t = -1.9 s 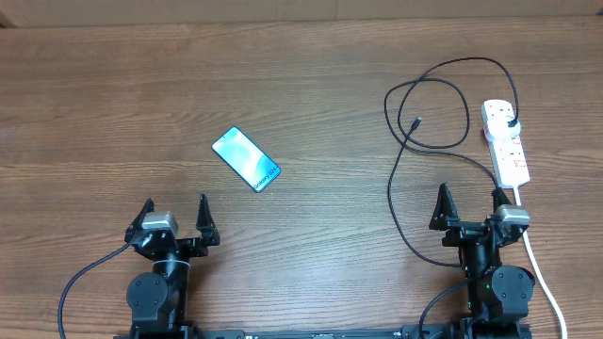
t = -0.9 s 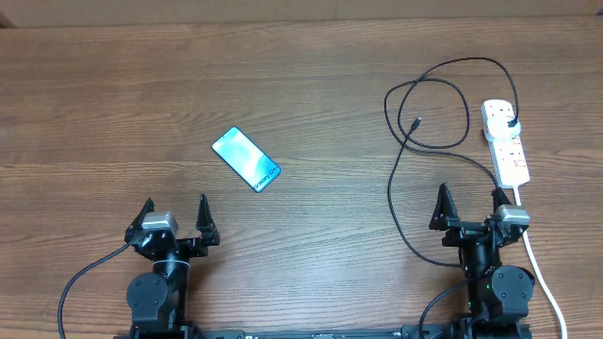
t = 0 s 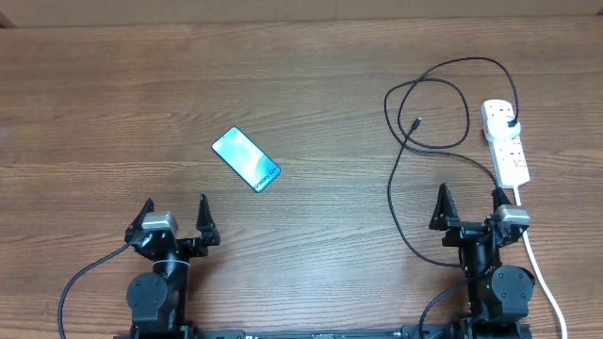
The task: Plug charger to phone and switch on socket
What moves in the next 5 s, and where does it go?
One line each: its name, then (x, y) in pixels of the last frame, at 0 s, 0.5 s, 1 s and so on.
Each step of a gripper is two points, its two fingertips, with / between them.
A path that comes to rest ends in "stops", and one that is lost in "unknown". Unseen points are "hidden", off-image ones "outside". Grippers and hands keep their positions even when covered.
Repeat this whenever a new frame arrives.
robot's left gripper: (153, 202)/(203, 197) (153, 202)/(203, 197) (153, 202)/(203, 197) (156, 211)/(205, 205) (145, 206)/(198, 198) (158, 177)/(212, 169) (176, 196)/(219, 165) (207, 161)/(245, 127) (227, 173)/(260, 144) (224, 169)/(257, 143) (226, 164)/(257, 137)

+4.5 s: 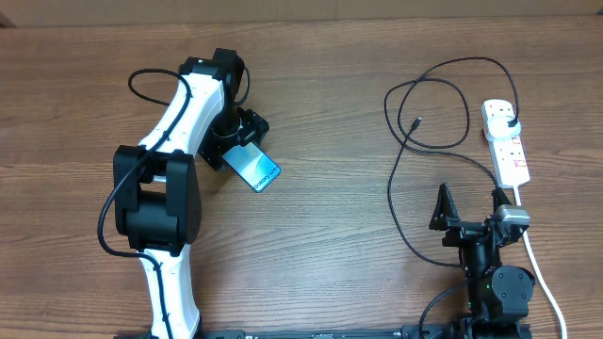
Galaxy smartphone: (246, 159) (245, 160) (244, 161) (243, 163) (243, 165) (242, 163) (243, 171) (250, 187) (249, 183) (242, 169) (239, 165)
robot's left gripper: (224, 169)/(257, 143) (226, 164)/(257, 137) (228, 175)/(258, 148) (230, 175)/(253, 154) (229, 171)/(256, 159) (226, 167)/(256, 157) (226, 177)/(257, 169) (237, 191)/(267, 183) (243, 193)/(273, 185) (225, 167)/(255, 160) (219, 171)/(259, 161)

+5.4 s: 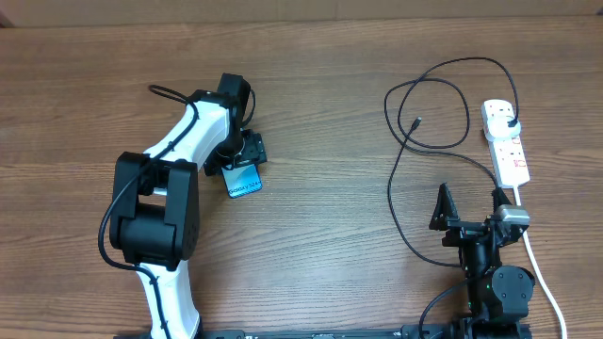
Galaxy smartphone: (239, 165) (240, 178) (263, 190) (291, 178) (313, 167) stops
robot's left gripper: (222, 174)/(256, 166) (225, 186)/(257, 178) (254, 197)/(284, 188) (297, 191)/(315, 168) (308, 180)/(320, 152) stops
robot's right gripper: (444, 185)/(494, 188) (444, 186)/(494, 188) (444, 186)/(494, 188) (444, 186)/(494, 188) (444, 186)/(494, 188) (444, 186)/(494, 188) (444, 185)/(494, 188) (404, 205)/(428, 196) (403, 206)/(418, 206) (364, 167)/(394, 169) (292, 186)/(341, 185)

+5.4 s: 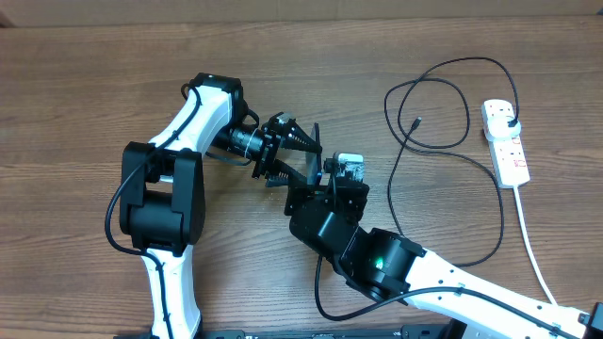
Galaxy smartphone: (314, 163) (314, 162) (314, 162) (313, 162) (310, 161) (336, 157) (371, 153) (396, 160) (367, 155) (340, 156) (327, 165)
robot's left gripper: (309, 178)/(321, 150) (310, 177)/(321, 149) (309, 178)/(321, 151) (309, 178)/(320, 151) (308, 177)/(319, 150) (306, 179)/(320, 145) (277, 145)/(287, 109) (187, 138)/(218, 124) (167, 195)/(216, 197) (257, 186)/(263, 151) (302, 175)/(308, 143)
robot's right gripper: (297, 175)/(340, 178) (298, 176)/(332, 178) (300, 176)/(319, 177) (309, 173)/(319, 173) (312, 173)/(314, 173) (312, 172)/(312, 172) (377, 171)/(377, 171) (400, 174)/(400, 174) (346, 159)/(346, 159) (344, 160)/(344, 160) (325, 172)/(325, 172)

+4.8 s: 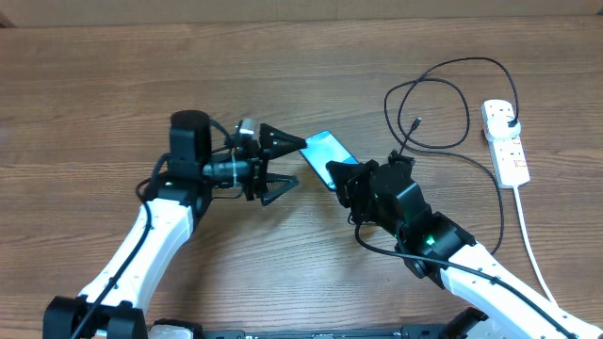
Galaxy smartphone: (333, 164) (319, 168) (312, 170) (308, 167) (307, 162) (302, 164) (297, 170) (292, 188) (289, 193) stops
robot's left gripper: (297, 179)/(305, 143) (303, 173)/(308, 143) (300, 170)/(306, 140) (301, 165)/(303, 143) (303, 163)/(304, 149) (303, 159)/(303, 153) (297, 165)/(297, 164) (288, 186)/(289, 185) (285, 190)/(285, 189) stops
robot's right gripper: (330, 168)/(330, 168) (321, 172)/(321, 172) (315, 174)/(315, 174) (310, 171)/(310, 171) (309, 169)/(309, 169) (303, 170)/(303, 170) (304, 165)/(307, 189) (365, 197)/(379, 240) (352, 142)/(388, 169) (403, 123)/(428, 139) (398, 130)/(415, 140)

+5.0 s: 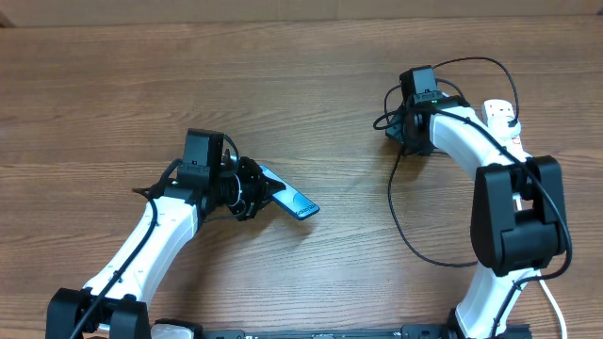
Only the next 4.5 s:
Galaxy smartphone: (286, 193) (286, 193) (286, 193) (287, 188) (287, 176) (287, 163) (283, 146) (285, 140) (289, 144) (290, 145)
black charger cable: (444, 143) (443, 143) (442, 144) (440, 145) (437, 146) (434, 147) (427, 155) (418, 166) stops
robot's left gripper: (282, 189)/(282, 188) (282, 189)/(282, 188) (282, 189)/(282, 188) (282, 189)/(282, 188) (282, 189)/(282, 188) (293, 164)/(294, 164) (290, 137)/(290, 137) (291, 136)/(291, 136) (298, 140)/(298, 140) (298, 140)/(298, 140)
robot's right gripper: (398, 130)/(415, 140) (402, 133)/(410, 137) (403, 139)/(405, 140) (402, 146)/(407, 148) (399, 148)/(399, 148) (385, 116)/(385, 116) (362, 185)/(362, 185) (321, 228)/(321, 228) (306, 220)/(306, 220) (310, 226)/(310, 226)

